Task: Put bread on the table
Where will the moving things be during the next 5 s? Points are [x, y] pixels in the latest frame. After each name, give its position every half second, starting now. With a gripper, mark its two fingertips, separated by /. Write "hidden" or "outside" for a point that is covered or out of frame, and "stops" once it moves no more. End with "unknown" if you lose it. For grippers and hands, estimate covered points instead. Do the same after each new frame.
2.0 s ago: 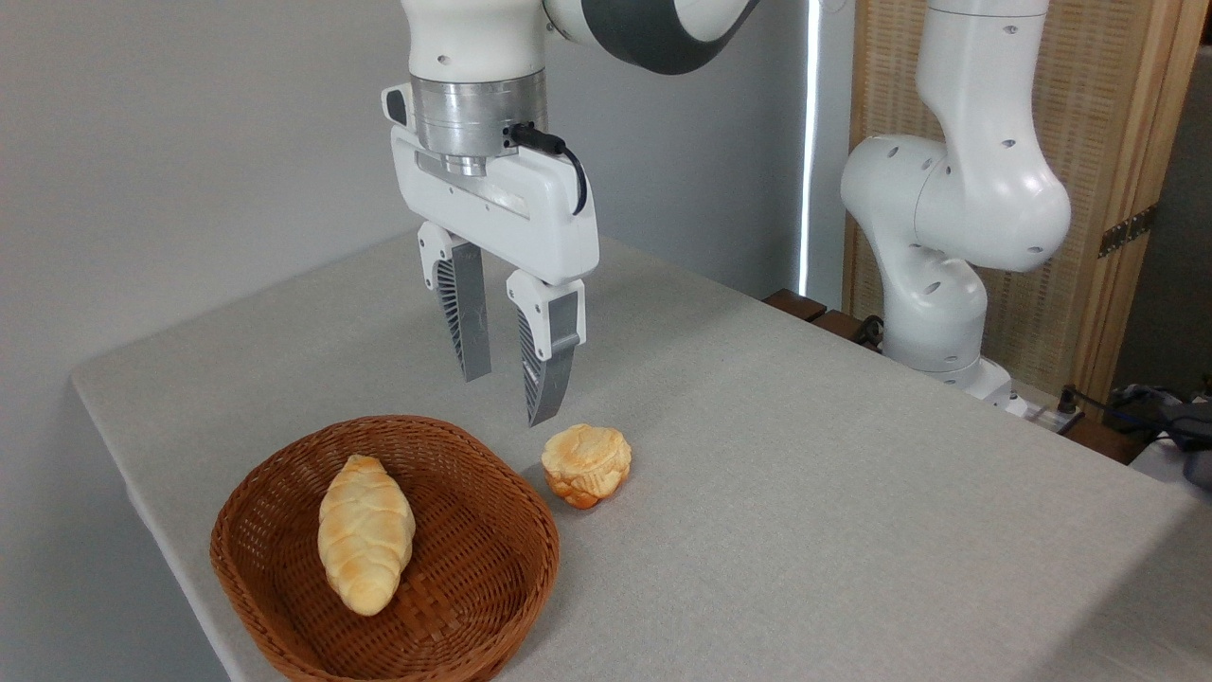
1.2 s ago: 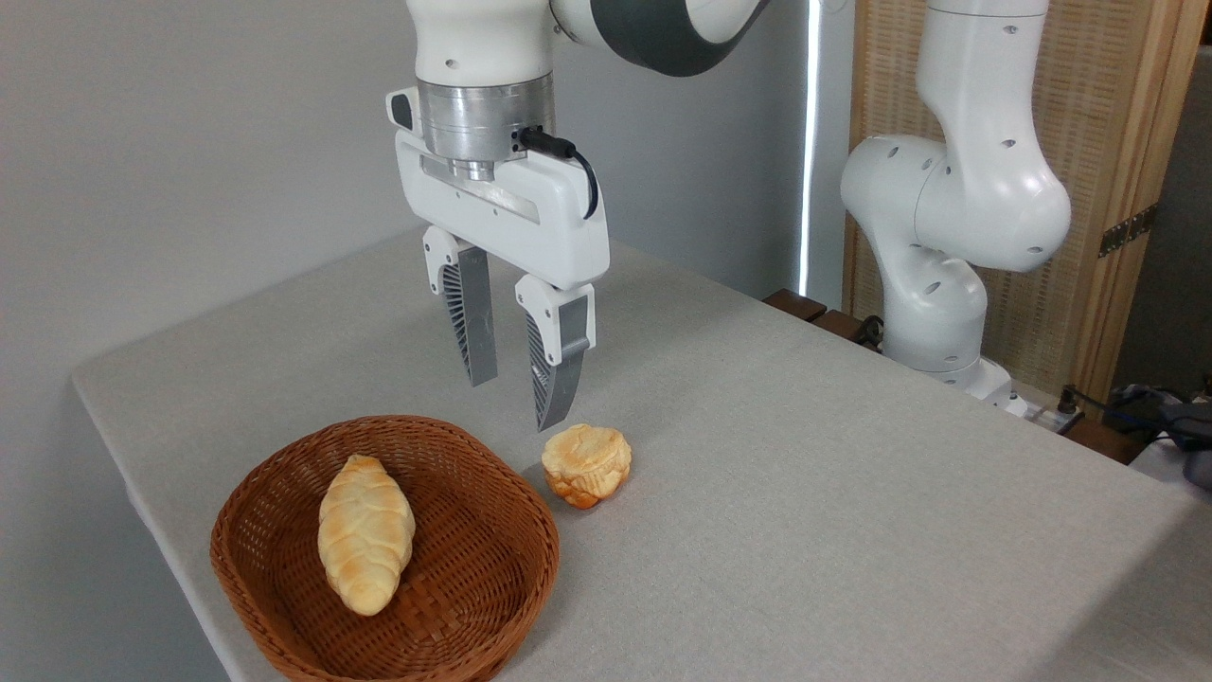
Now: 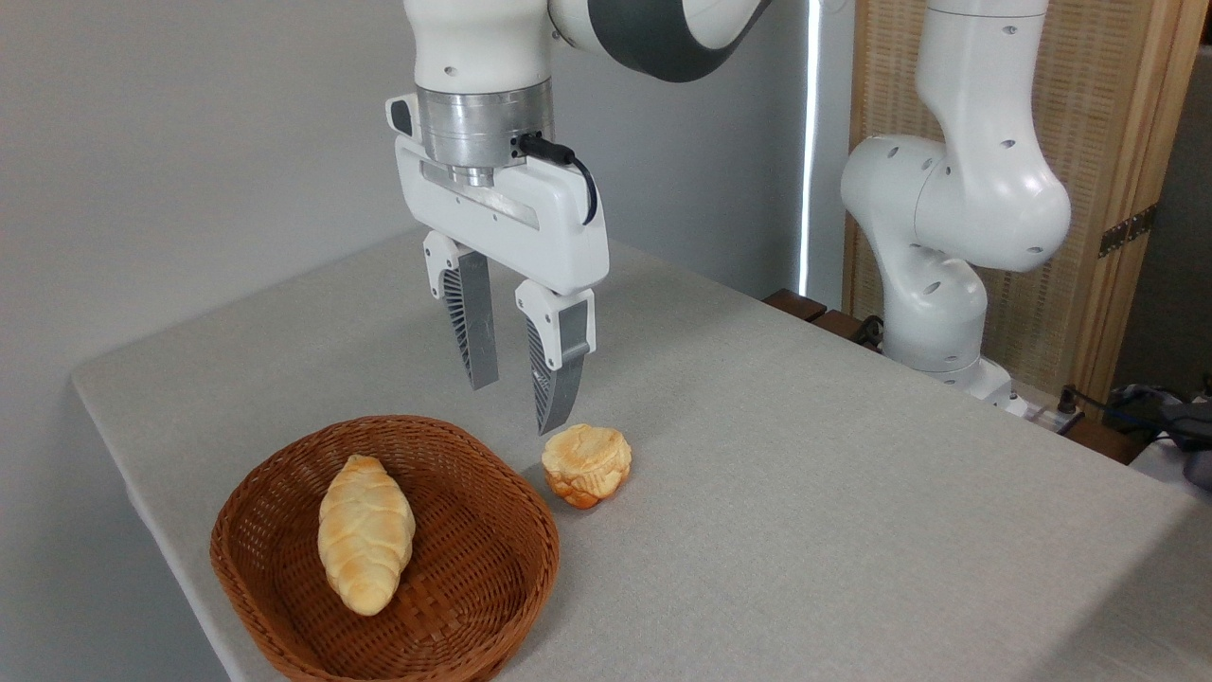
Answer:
robot gripper: [483, 388]/[549, 432] [465, 397]/[534, 440] [400, 416]/[486, 452] [346, 458]/[447, 474] [327, 483]/[430, 489] [320, 497]/[421, 501] [318, 506]/[417, 512] [315, 511]/[415, 516] [311, 515]/[412, 519] [308, 518]/[410, 522] [311, 517]/[402, 521]

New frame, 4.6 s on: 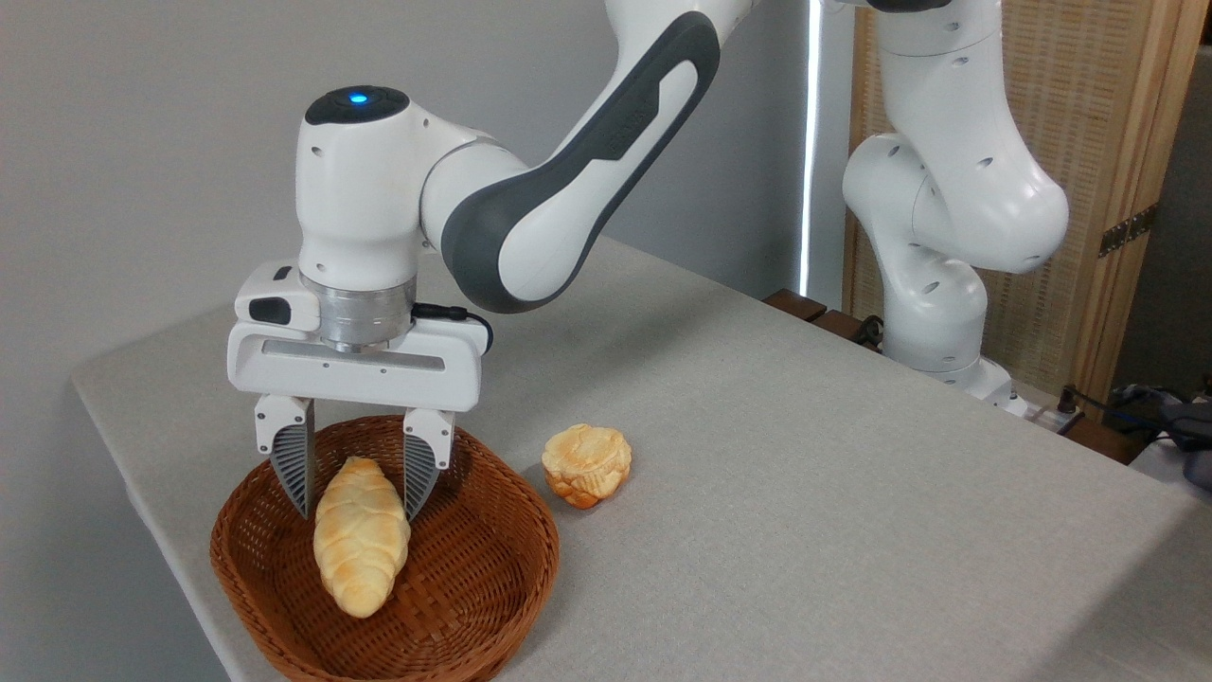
long golden croissant bread: [360, 536] [356, 538] [352, 540] [348, 542] [337, 519] [378, 468] [461, 404] [480, 382] [496, 374] [509, 377] [518, 392]
robot gripper: [307, 519]/[409, 523] [312, 517]/[401, 521] [318, 514]/[393, 519] [324, 511]/[384, 517] [318, 487]/[373, 492] [361, 433]/[415, 439] [449, 371]/[496, 379] [473, 354]/[516, 367] [489, 348]/[530, 363] [500, 349]/[542, 364] [492, 354]/[545, 369]

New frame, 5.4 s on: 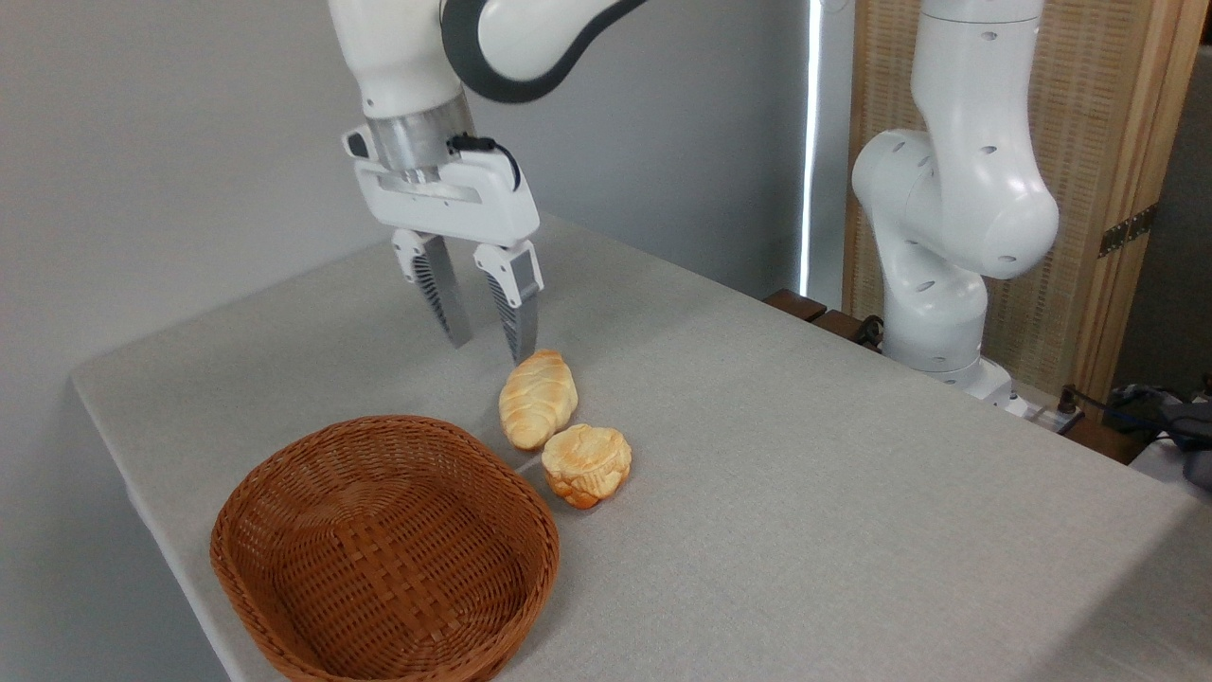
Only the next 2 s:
robot gripper: [462, 345]/[523, 362] [457, 369]/[519, 398] [465, 389]/[525, 428] [471, 395]/[528, 438] [470, 394]/[525, 439]

